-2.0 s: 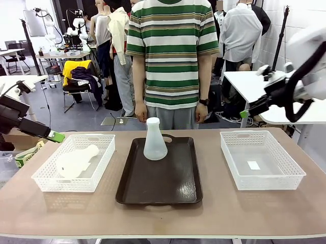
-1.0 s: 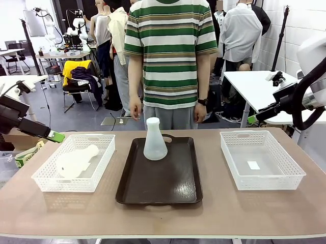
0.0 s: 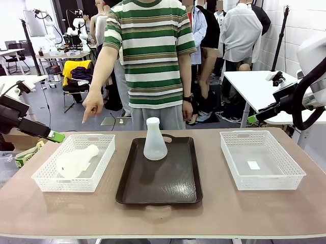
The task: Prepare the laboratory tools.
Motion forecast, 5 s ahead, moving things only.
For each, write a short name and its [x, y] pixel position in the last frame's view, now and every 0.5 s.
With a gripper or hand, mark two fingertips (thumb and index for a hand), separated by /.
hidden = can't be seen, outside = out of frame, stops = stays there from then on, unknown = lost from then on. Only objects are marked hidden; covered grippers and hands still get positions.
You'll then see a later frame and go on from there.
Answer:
hand on the left: [97, 113]/[83, 123] [96, 114]/[83, 123] [96, 114]/[84, 122] [101, 112]/[88, 120] [113, 112]/[104, 116] [127, 115]/[121, 117] [138, 119]/[134, 121] [145, 121]/[142, 123] stops
hand on the right: [184, 118]/[186, 121] [182, 118]/[185, 120] [182, 118]/[185, 120] [189, 119]/[192, 122] [193, 120]/[196, 122] stops
robot's left gripper: [63, 139]/[57, 139] [63, 139]/[57, 139] [63, 139]/[57, 139] [77, 134]/[68, 130] [88, 138]/[75, 132] [95, 148]/[83, 142] [98, 152]/[86, 145] [97, 155]/[86, 148] [97, 155]/[90, 150] stops

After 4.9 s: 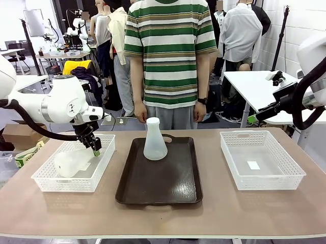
translucent white conical flask: [74, 161] [74, 161] [74, 161] [74, 161] [74, 161] [74, 161] [73, 158] [69, 144] [75, 117] [95, 102] [115, 114]
hand on the left: [146, 120]/[143, 123] [146, 120]/[143, 123] [145, 120]/[143, 122] [140, 120]/[137, 122] [131, 120]/[128, 122] [128, 122]/[126, 124] [128, 123]/[126, 125] [138, 119]/[136, 122] [141, 119]/[139, 121] stops
hand on the right: [195, 120]/[198, 122] [196, 120]/[198, 122] [186, 107]/[188, 110] [178, 104]/[182, 111] [172, 108]/[179, 120] [172, 108]/[179, 120] [172, 107]/[180, 119] [176, 105]/[182, 116] [179, 105]/[184, 117] [181, 107]/[185, 116] [186, 111]/[189, 115]
robot's left gripper: [98, 155]/[91, 151] [98, 155]/[91, 151] [98, 155]/[91, 151] [98, 155]/[91, 151] [98, 155]/[91, 151] [98, 155]/[91, 151] [98, 155]/[91, 151] [96, 139]/[88, 134] [97, 106]/[90, 100] [104, 77]/[102, 69] [123, 97]/[125, 88]

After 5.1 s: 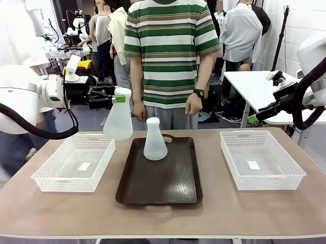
translucent white conical flask: [119, 116] [125, 125] [136, 138] [142, 151] [144, 160] [146, 162] [148, 164] [147, 166] stops
hand on the right: [186, 112]/[190, 115] [198, 115]/[200, 118] [197, 119]/[199, 121] [197, 119]/[199, 122] [197, 119]/[200, 122] [197, 119]/[199, 122] [196, 119]/[199, 122] [195, 120]/[197, 122] stops
robot's left gripper: [125, 99]/[127, 91] [129, 106]/[131, 97] [139, 119]/[143, 109] [143, 136]/[148, 125] [146, 145]/[150, 134] [150, 147]/[154, 137] [151, 149]/[155, 139] [147, 151]/[153, 135] [140, 157]/[149, 142] stops

